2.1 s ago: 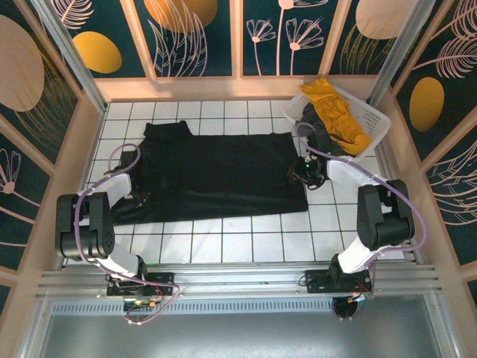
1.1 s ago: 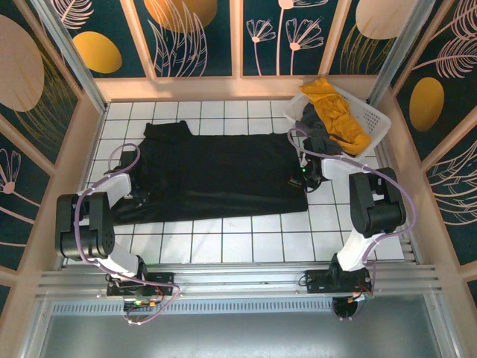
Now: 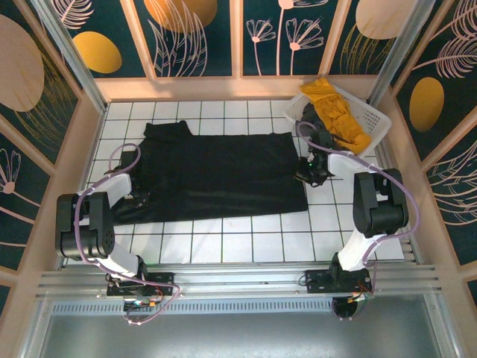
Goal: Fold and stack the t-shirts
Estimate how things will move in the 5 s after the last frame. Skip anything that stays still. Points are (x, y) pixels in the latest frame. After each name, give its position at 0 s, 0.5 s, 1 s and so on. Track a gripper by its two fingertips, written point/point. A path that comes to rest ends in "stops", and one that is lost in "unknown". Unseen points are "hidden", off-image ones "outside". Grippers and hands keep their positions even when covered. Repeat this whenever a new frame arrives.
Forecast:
black t-shirt: (209, 176) (208, 177) (202, 185) (198, 189) (198, 189) (198, 189) (198, 189) (198, 188) (199, 187) (202, 180) (206, 178)
white laundry basket: (338, 122) (338, 122) (338, 122) (338, 122) (338, 122) (338, 122) (352, 119) stops
mustard yellow t-shirt: (336, 116) (336, 116) (336, 116) (336, 116) (336, 116) (336, 116) (352, 112) stops
gray t-shirt: (317, 132) (317, 132) (317, 132) (317, 132) (317, 132) (317, 132) (329, 125) stops
robot's left gripper: (146, 199)/(149, 195) (141, 192)/(145, 188) (139, 202)/(142, 198) (117, 187)/(122, 178) (123, 136)/(131, 127) (135, 136)/(138, 134) (149, 129)/(149, 129) (145, 120)/(145, 120) (146, 119)/(147, 118) (149, 107)/(150, 106) (156, 115)/(157, 115)
robot's right gripper: (298, 177)/(300, 178) (282, 182)/(286, 184) (285, 188)/(289, 189) (274, 189)/(281, 190) (271, 140)/(279, 143) (274, 134)/(283, 138) (295, 121)/(303, 125) (275, 136)/(284, 138) (276, 140)/(282, 142) (288, 139)/(288, 139) (290, 137)/(291, 137)

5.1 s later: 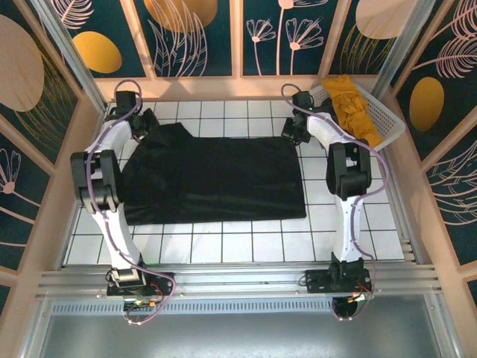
black t-shirt: (206, 177) (207, 184) (208, 190) (208, 195) (207, 196) (208, 197) (209, 194) (210, 185) stops
robot's left gripper: (154, 124)/(155, 124) (131, 173)/(131, 173) (126, 191)/(126, 191) (120, 202)/(120, 202) (126, 201)/(132, 190) (123, 174)/(131, 162) (126, 177)/(128, 175) (123, 167)/(129, 161) (157, 173)/(165, 167) (167, 181)/(174, 178) (180, 189)/(180, 189)
robot's right gripper: (291, 136)/(291, 136) (300, 166)/(300, 166) (300, 173)/(300, 173) (301, 178)/(301, 178) (297, 165)/(303, 168) (287, 169)/(291, 171) (291, 167)/(297, 170) (296, 160)/(303, 162) (288, 172)/(295, 174) (294, 177)/(300, 179) (294, 175)/(300, 178)

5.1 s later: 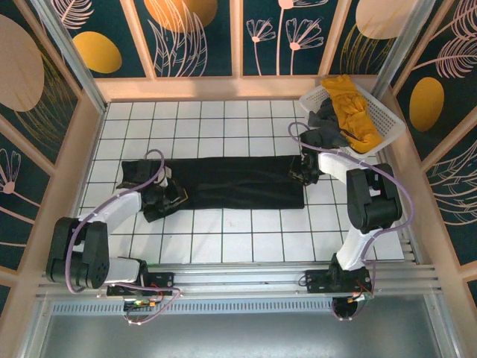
black t-shirt: (209, 185) (207, 186) (207, 186) (207, 186) (208, 185) (209, 184) (209, 183) (209, 183) (229, 176) (241, 175) (245, 177)
robot's left gripper: (184, 197)/(185, 196) (186, 205)/(194, 197) (135, 195)/(143, 186) (140, 203)/(144, 200) (139, 189)/(139, 189) (134, 170)/(135, 170) (134, 181)/(139, 177) (145, 178)/(150, 173) (176, 157)/(179, 154) (237, 124)/(241, 120) (224, 118)/(234, 112)
robot's right gripper: (294, 175)/(300, 177) (292, 175)/(298, 178) (283, 173)/(289, 175) (282, 173)/(288, 176) (282, 173)/(288, 176) (283, 173)/(289, 175) (286, 172)/(292, 174) (289, 165)/(294, 167) (302, 184)/(307, 185) (258, 226)/(264, 227) (265, 218)/(275, 220)

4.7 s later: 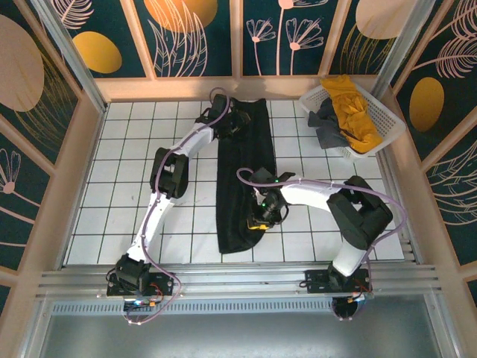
black t-shirt: (244, 176) (245, 177) (245, 177) (245, 175) (246, 162) (245, 148) (244, 145) (244, 145) (243, 146) (240, 153) (237, 160)
robot's left gripper: (241, 123)/(246, 119) (219, 121)/(229, 115) (204, 225)/(216, 222) (214, 249)/(224, 247) (218, 199)/(218, 198) (221, 147)/(221, 147) (210, 151)/(220, 142) (213, 192)/(221, 181) (220, 182)/(220, 182) (218, 190)/(218, 190) (212, 177)/(212, 177)
robot's right gripper: (253, 227)/(259, 227) (274, 219)/(284, 221) (272, 239)/(282, 240) (275, 245)/(276, 245) (276, 202)/(276, 202) (274, 148)/(274, 149) (274, 141)/(283, 145) (274, 185)/(283, 190) (273, 186)/(273, 186) (272, 191)/(273, 191) (271, 170)/(271, 170)

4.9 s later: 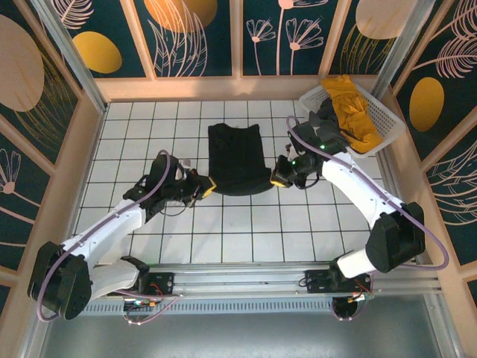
black t-shirt: (238, 161) (236, 157) (234, 153) (233, 149) (231, 145) (174, 129) (143, 123) (139, 123) stops
robot's left gripper: (214, 186)/(214, 185) (208, 143)/(208, 143) (201, 131)/(208, 119) (230, 180)/(236, 165) (240, 167)/(241, 159) (188, 144)/(189, 143) (146, 138)/(146, 137) (134, 147)/(147, 130) (103, 127)/(117, 103) (117, 183)/(141, 171) (122, 173)/(147, 166)
robot's right gripper: (274, 182)/(274, 182) (260, 137)/(261, 137) (263, 115)/(272, 124) (270, 145)/(280, 153) (272, 153)/(282, 162) (274, 153)/(283, 161) (271, 152)/(280, 160) (269, 142)/(285, 155) (318, 103)/(338, 119) (323, 167)/(348, 175) (322, 161)/(347, 166)

